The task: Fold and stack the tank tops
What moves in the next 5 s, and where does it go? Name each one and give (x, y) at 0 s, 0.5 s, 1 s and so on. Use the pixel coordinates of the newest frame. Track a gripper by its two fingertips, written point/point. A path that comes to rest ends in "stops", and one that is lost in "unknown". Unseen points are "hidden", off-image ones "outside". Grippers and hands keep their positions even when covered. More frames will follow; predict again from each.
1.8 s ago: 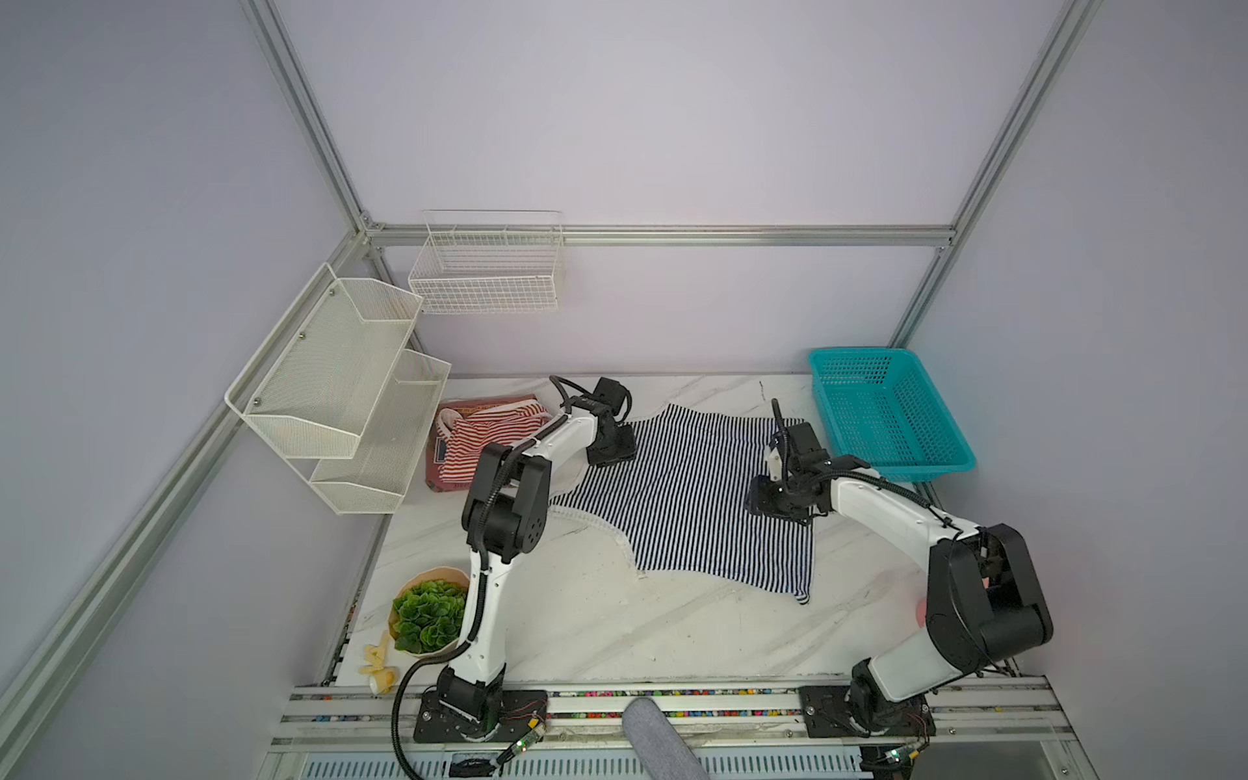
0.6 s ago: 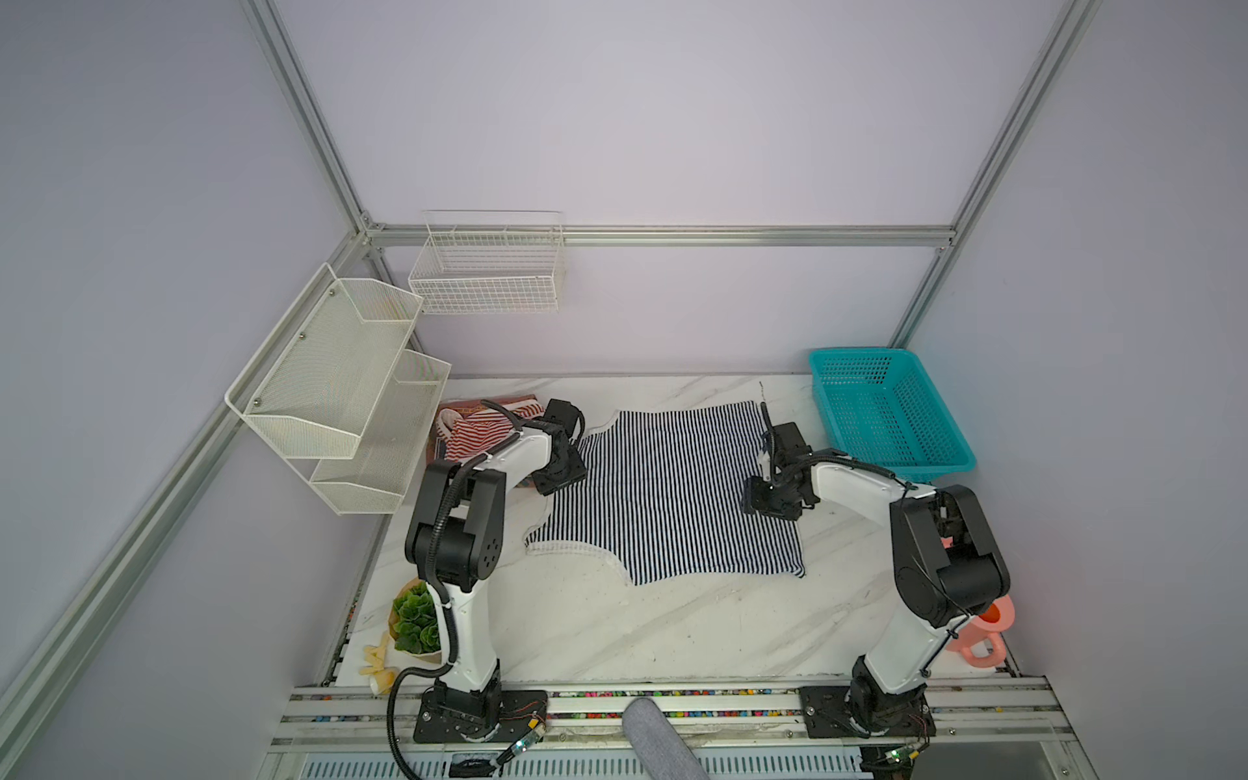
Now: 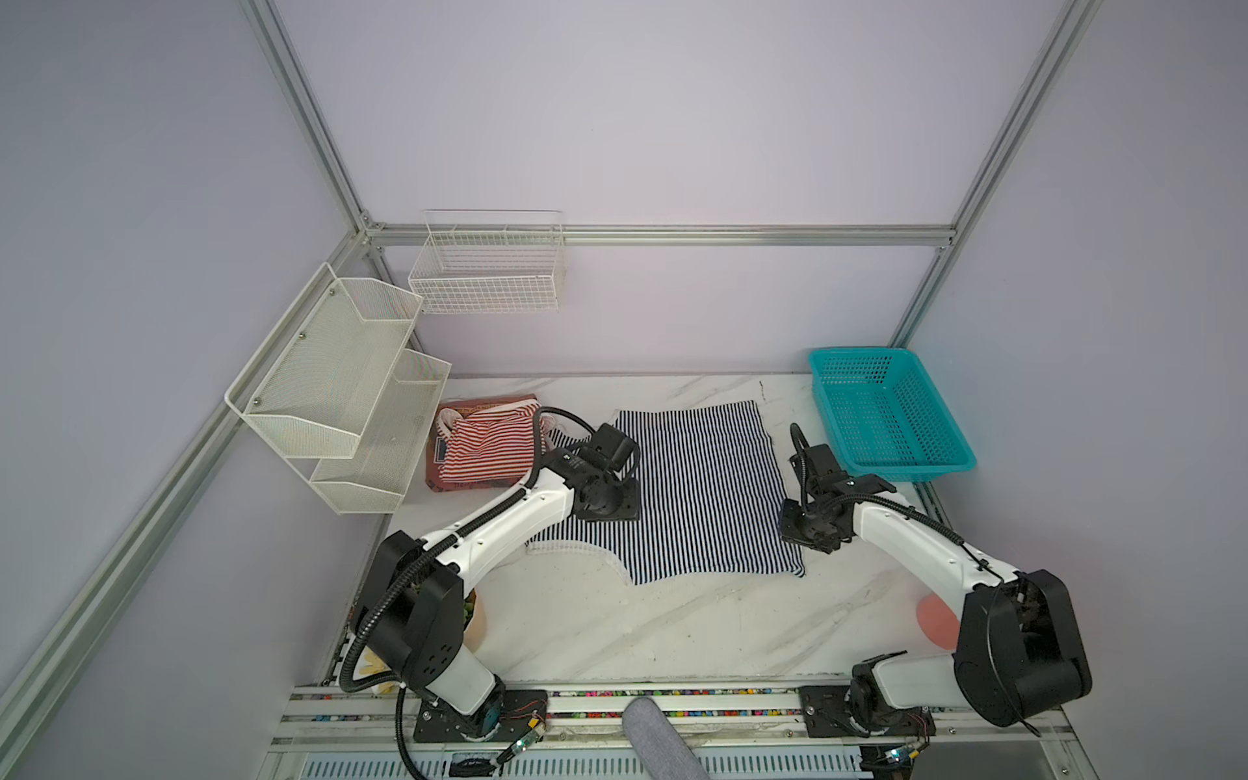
robot's left gripper: (612, 509)/(637, 508) (619, 562)/(648, 564) (612, 575)/(641, 576) (613, 582)/(641, 583) (619, 584)/(634, 584) (629, 582)/(630, 582) (633, 537)/(634, 537) (632, 509)/(632, 509) (629, 496)/(630, 496) (626, 468)/(639, 470) (563, 479)/(588, 483)
robot's right gripper: (783, 533)/(800, 538) (796, 550)/(821, 561) (793, 564)/(818, 576) (790, 567)/(815, 579) (793, 569)/(809, 576) (800, 567)/(802, 568) (795, 527)/(796, 528) (785, 493)/(787, 493) (783, 483)/(784, 484) (771, 472)/(791, 478) (759, 456)/(784, 464)

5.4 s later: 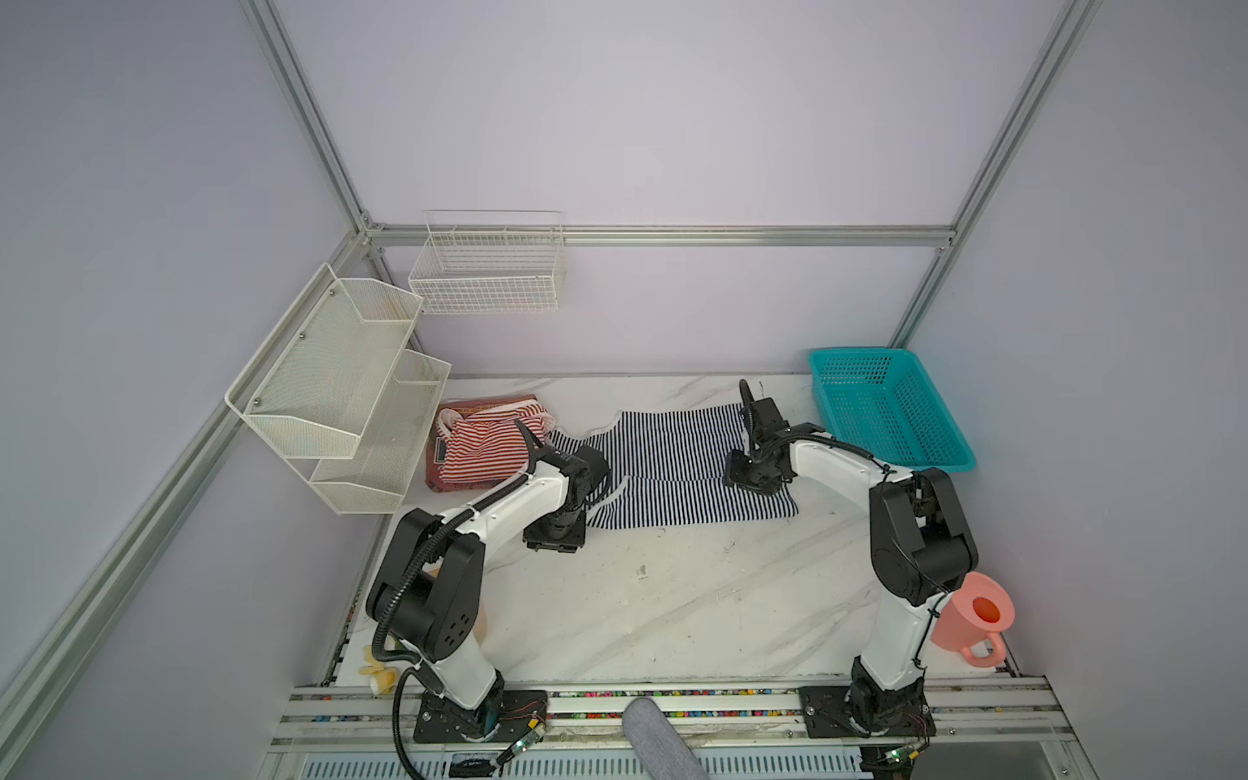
navy and white striped tank top: (675, 472) (675, 472) (675, 472) (673, 470) (671, 470) (671, 470) (671, 470) (673, 470) (669, 481) (665, 495) (657, 505)
robot's left gripper: (538, 548)/(559, 550) (549, 551)/(566, 551) (554, 550)/(555, 551) (542, 538)/(543, 538) (527, 527)/(537, 530) (519, 503)/(540, 507) (580, 487)/(599, 489) (595, 500)/(612, 501) (586, 517)/(604, 518) (573, 540)/(592, 539) (558, 550)/(578, 549)
robot's right gripper: (723, 480)/(747, 486) (722, 482)/(745, 488) (723, 488)/(747, 493) (726, 495)/(749, 500) (727, 494)/(750, 499) (728, 495)/(752, 500) (732, 483)/(753, 487) (739, 499)/(752, 501) (748, 514)/(761, 517) (759, 548)/(773, 553) (766, 531)/(773, 534)

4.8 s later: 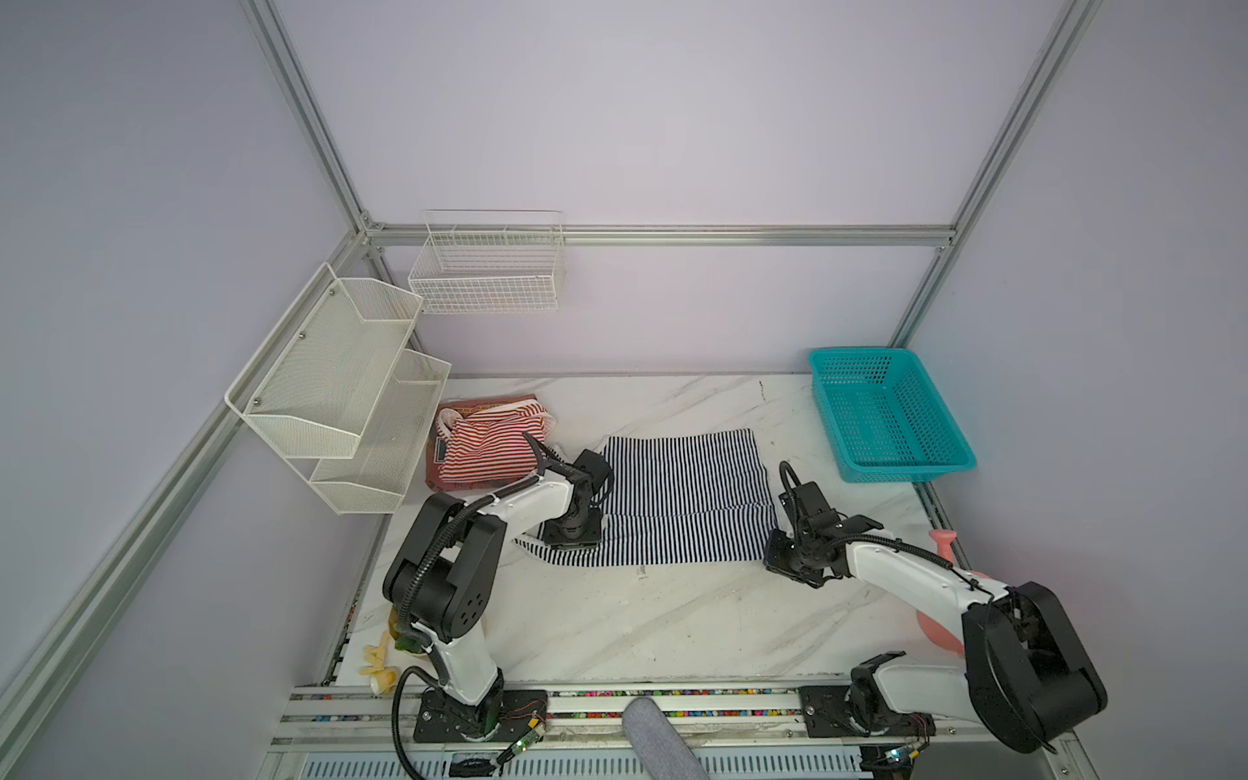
robot's left gripper: (565, 549)/(584, 548) (580, 472)/(600, 472) (589, 446)/(606, 446) (594, 434)/(611, 434) (596, 442)/(613, 442) (597, 442)/(613, 442) (603, 440)/(611, 439) (613, 437)/(614, 437) (615, 428)/(615, 428) (614, 443)/(614, 443) (610, 459)/(610, 459)
robot's right gripper: (764, 561)/(778, 566) (765, 457)/(771, 460) (747, 430)/(766, 438) (733, 430)/(751, 438) (733, 429)/(747, 436) (732, 428)/(746, 434) (735, 429)/(741, 432) (742, 434)/(743, 435) (755, 440)/(756, 440) (763, 443)/(764, 444) (769, 461)/(770, 461)

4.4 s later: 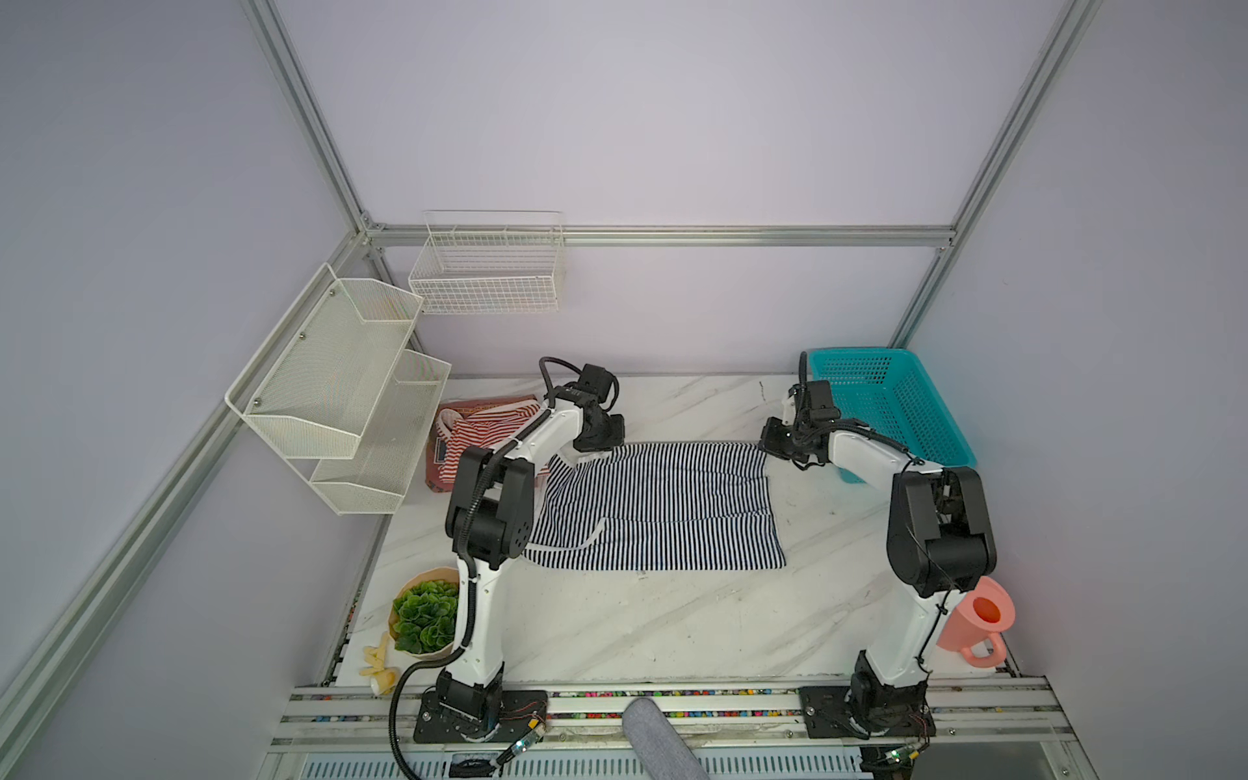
robot's left gripper: (613, 444)/(613, 444) (611, 454)/(611, 454) (606, 477)/(606, 477) (605, 496)/(606, 496) (593, 490)/(612, 487) (573, 451)/(593, 451) (558, 464)/(584, 466) (559, 443)/(584, 444) (563, 453)/(578, 454) (560, 452)/(564, 452) (549, 458)/(552, 458)
robot's right gripper: (761, 442)/(762, 442) (768, 457)/(769, 457) (773, 483)/(774, 483) (774, 493)/(779, 495) (775, 490)/(788, 495) (706, 492)/(716, 496) (704, 488)/(715, 491) (713, 484)/(723, 488) (715, 483)/(726, 487) stops

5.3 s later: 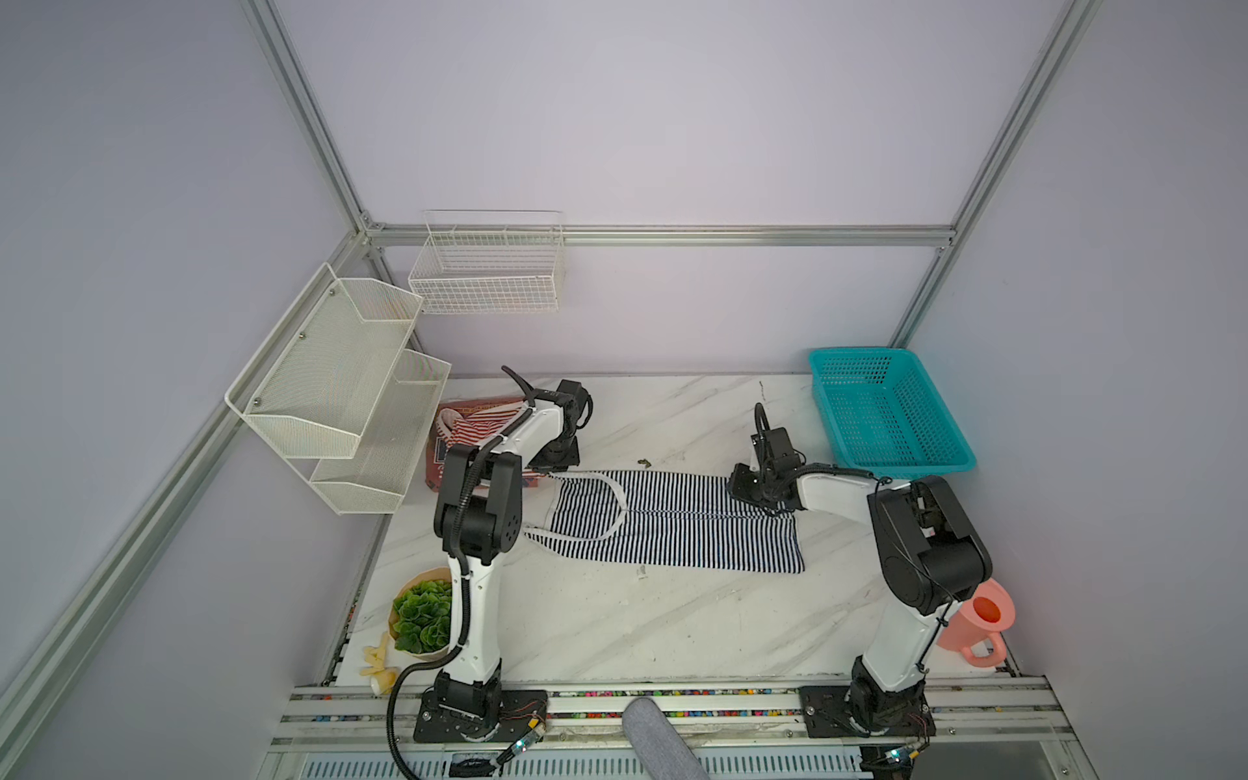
navy and white striped tank top: (671, 519) (679, 519) (683, 520) (687, 522) (690, 523) (692, 523) (701, 529) (688, 534) (674, 528) stops
robot's left gripper: (544, 470)/(551, 470) (541, 469)/(549, 468) (533, 465)/(547, 464) (565, 447)/(580, 445) (602, 480)/(614, 480) (611, 477)/(618, 476) (638, 441)/(641, 442) (664, 430)/(667, 430) (680, 425)/(684, 426) (680, 420)/(695, 422) (649, 393)/(671, 395)
robot's right gripper: (729, 488)/(740, 492) (739, 490)/(750, 495) (744, 490)/(755, 494) (749, 489)/(766, 496) (756, 500)/(770, 504) (763, 519)/(776, 522) (749, 552)/(764, 554) (719, 590)/(736, 594) (674, 610)/(694, 613) (650, 600)/(676, 603) (671, 558)/(703, 563)

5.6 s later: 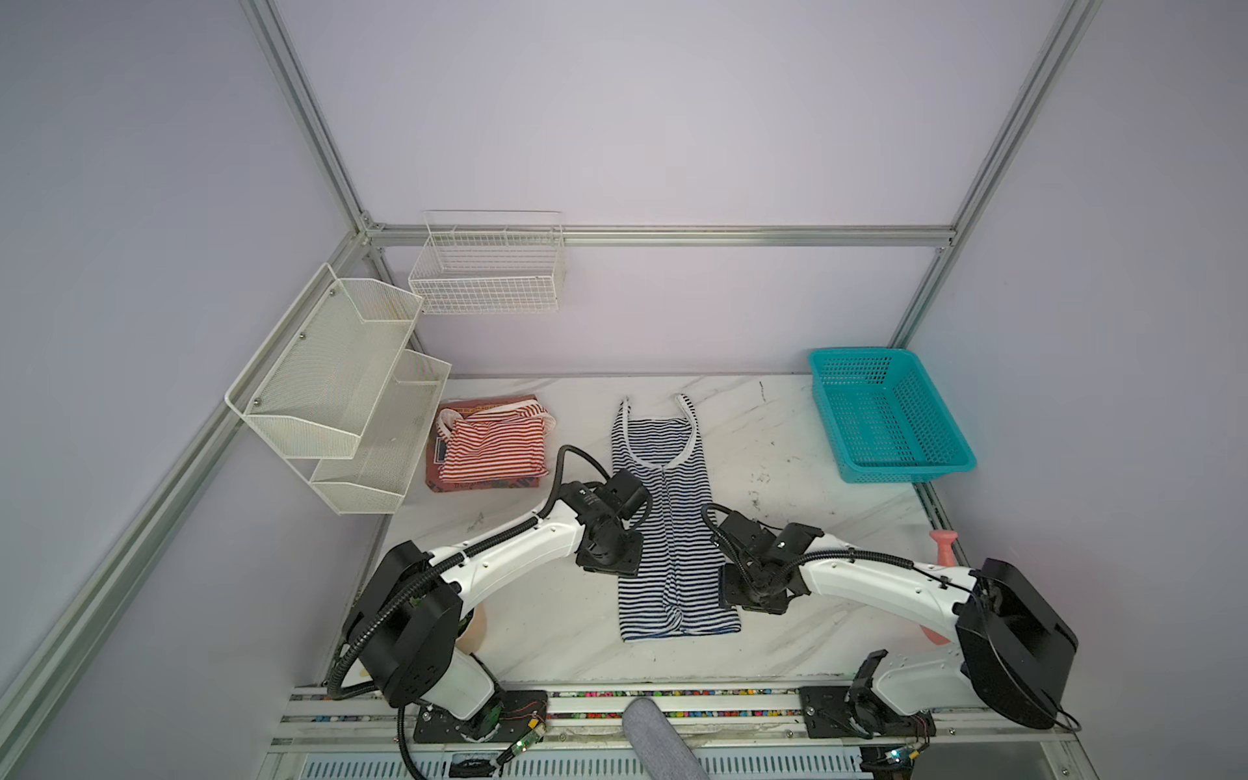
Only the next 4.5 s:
navy and white striped tank top: (669, 528) (669, 528) (669, 528) (669, 528) (670, 517) (667, 487) (669, 484) (665, 472) stops
robot's left gripper: (611, 565)/(635, 568) (606, 619)/(631, 620) (614, 628)/(638, 628) (624, 629)/(628, 629) (623, 609)/(623, 609) (624, 540)/(625, 540) (623, 494)/(623, 494) (620, 476)/(621, 476) (617, 455)/(628, 453) (619, 432)/(629, 429)
robot's right gripper: (722, 598)/(756, 602) (723, 611)/(748, 614) (721, 617)/(739, 620) (728, 622)/(730, 623) (721, 586)/(723, 586) (721, 527)/(723, 528) (712, 476)/(713, 476) (703, 468)/(705, 468) (696, 455)/(705, 458) (719, 448)/(726, 451)

